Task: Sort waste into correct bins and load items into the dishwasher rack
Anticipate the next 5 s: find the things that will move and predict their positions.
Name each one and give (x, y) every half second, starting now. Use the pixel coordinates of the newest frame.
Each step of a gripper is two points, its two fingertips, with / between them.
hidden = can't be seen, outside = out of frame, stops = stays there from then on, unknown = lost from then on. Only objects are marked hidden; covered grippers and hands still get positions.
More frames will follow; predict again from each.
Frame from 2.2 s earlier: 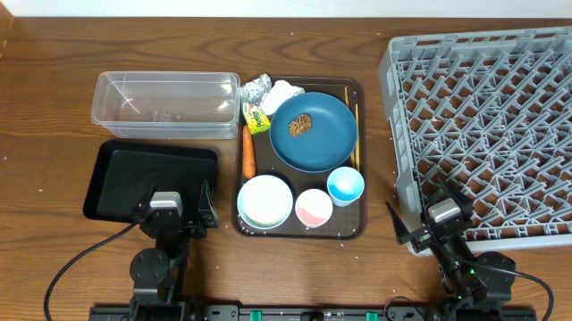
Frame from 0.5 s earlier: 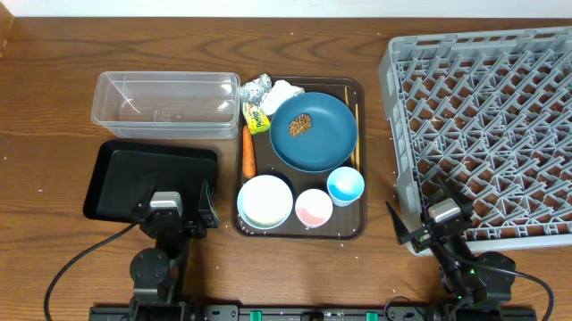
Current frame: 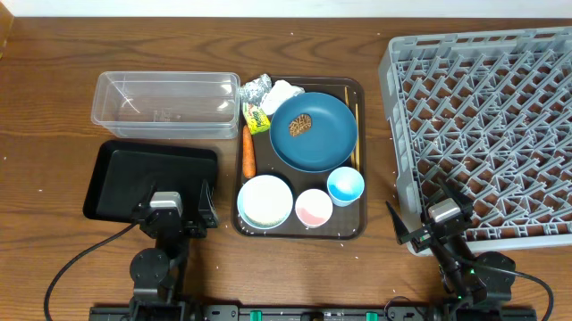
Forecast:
pink cup: (314, 208) (314, 208) (314, 208) (314, 208) (314, 208) (314, 208) (309, 210) (309, 163) (325, 153) (347, 149) (401, 121)
robot's left gripper: (157, 184)/(203, 182) (163, 182)/(208, 181) (177, 162)/(222, 168) (222, 146)/(263, 146) (264, 195)/(307, 202) (286, 200)/(303, 206) (292, 205)/(293, 205) (289, 158)/(290, 158) (322, 140)/(323, 141) (328, 148)/(329, 149) (289, 122)/(309, 129)
robot's right gripper: (388, 202)/(433, 179) (387, 201)/(433, 177) (400, 196)/(452, 166) (389, 143)/(429, 126) (404, 137)/(442, 141) (415, 143)/(452, 154) (415, 144)/(452, 155) (414, 143)/(445, 152) (373, 153)/(380, 126) (349, 174)/(348, 152) (405, 129)/(414, 123)

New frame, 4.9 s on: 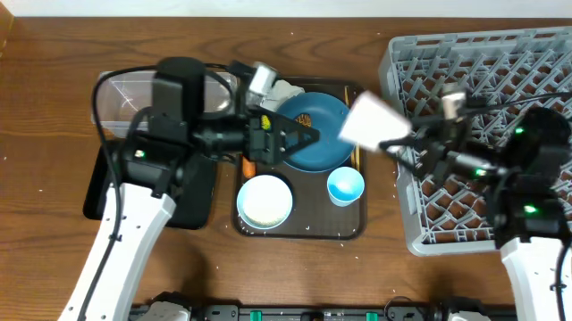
pink cup: (374, 122) (509, 128) (561, 159) (556, 176) (542, 184) (538, 190) stops
light blue cup: (345, 185) (345, 185) (345, 185) (345, 185) (345, 185) (345, 185) (345, 185) (342, 171) (334, 136) (334, 136) (357, 129)
robot's left gripper: (298, 126)/(318, 135) (282, 123)/(304, 127) (280, 129)/(302, 132) (279, 131)/(302, 132) (275, 132)/(299, 132) (273, 150)/(305, 154) (300, 166)/(336, 184) (325, 181)/(327, 182) (315, 129)/(316, 129) (323, 129)/(324, 129) (330, 136)/(330, 136)
robot's right gripper: (382, 142)/(388, 129) (504, 132)/(522, 147) (558, 177)/(569, 200) (552, 168)/(561, 191) (540, 175)/(551, 205) (528, 140)/(540, 170) (475, 129)/(495, 152) (472, 134)/(493, 158) (447, 132)/(467, 140) (368, 144)/(378, 118) (344, 165)/(346, 138)

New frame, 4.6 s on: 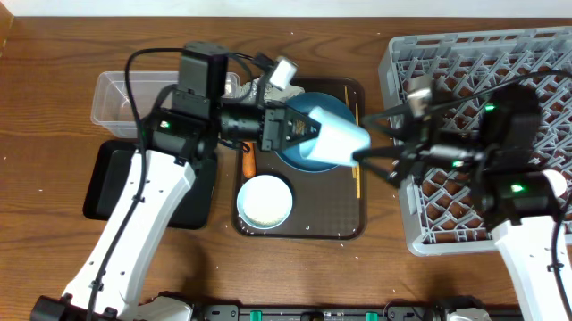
light blue cup: (334, 138) (366, 125) (407, 123) (478, 151) (548, 179) hidden hidden hidden hidden hidden hidden
dark blue plate: (314, 132) (314, 132) (314, 132) (314, 132) (314, 132) (314, 132) (314, 132) (314, 132) (314, 133) (311, 138) (257, 143)
robot's left gripper: (325, 131)/(326, 132) (328, 134)/(332, 137) (315, 125)/(324, 129) (315, 126)/(324, 130) (313, 130)/(322, 132) (312, 137)/(325, 139) (248, 141)/(273, 141) (247, 141)/(272, 142) (268, 142)/(282, 143) (279, 142)/(280, 142) (197, 139)/(198, 139)
robot's right gripper: (351, 158)/(357, 127) (344, 163)/(346, 139) (449, 114)/(472, 117) outside outside outside (437, 111)/(469, 129) (399, 127)/(444, 136) (399, 132)/(443, 141) stops

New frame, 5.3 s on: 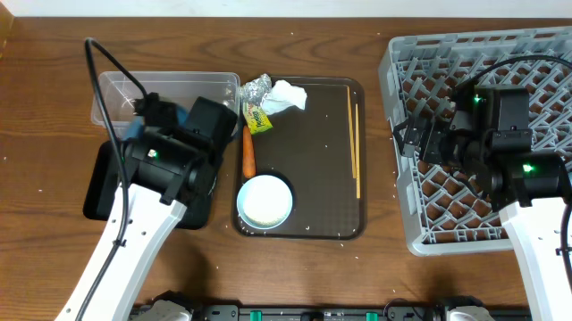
dark blue plate: (159, 143) (123, 148) (178, 144) (324, 144) (391, 110) (502, 60) (555, 55) (553, 76) (548, 89) (540, 90) (544, 87)
robot's left gripper: (113, 153)/(115, 153) (95, 138)/(96, 138) (137, 137)/(138, 137) (270, 133)/(272, 133) (272, 133)/(306, 142) (269, 141)/(305, 150) (269, 142)/(304, 151) (268, 144)/(303, 153) (264, 150)/(299, 159) stops
robot's right gripper: (397, 131)/(441, 140) (397, 131)/(441, 141) (395, 128)/(438, 137) (351, 136)/(378, 124) (400, 114)/(400, 114) outside outside outside (517, 53)/(565, 34) (482, 46)/(529, 30) (348, 113)/(385, 98)

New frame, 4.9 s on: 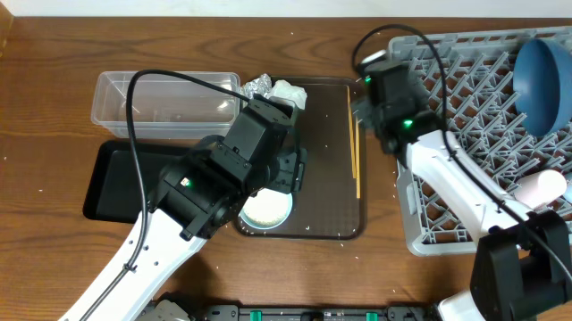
wooden chopstick: (351, 132) (351, 132) (351, 132) (348, 132) (359, 125) (416, 101) (412, 127) (414, 136) stops
robot's left gripper: (265, 149)/(300, 158) (253, 147)/(289, 157) (245, 145)/(282, 155) (241, 146)/(283, 158) (236, 145)/(287, 159) stops
robot's right gripper: (360, 104)/(399, 88) (327, 136)/(367, 134) (333, 136)/(353, 136) (341, 140)/(348, 140) (349, 123)/(349, 123) (434, 112)/(434, 112) (411, 123)/(425, 123) (354, 130)/(372, 129) (352, 149)/(362, 150) (351, 155)/(358, 155) (353, 151)/(353, 151)

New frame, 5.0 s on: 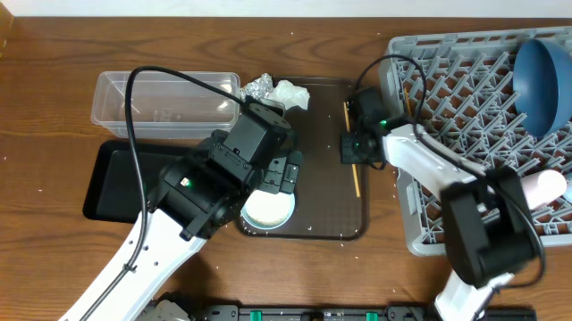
wooden chopstick: (352, 149) (432, 95) (413, 136) (416, 146) stops
crumpled white napkin: (286, 97) (286, 97) (286, 97) (286, 97) (286, 97) hidden (294, 98) (259, 91) (179, 114) stops
robot's left gripper: (236, 145)/(287, 159) (236, 145)/(287, 159) (236, 145)/(287, 159) (243, 143)/(294, 157) (272, 95)/(314, 112) (280, 95)/(313, 112) (302, 114)/(303, 115) (239, 79)/(240, 79) (205, 85)/(238, 91) (260, 119)/(287, 133) (256, 118)/(273, 124)
robot's right gripper: (353, 151)/(353, 151) (431, 105)/(431, 105) (385, 120)/(410, 115) (349, 110)/(376, 107) (420, 113)/(458, 125) (430, 137)/(470, 151) stops

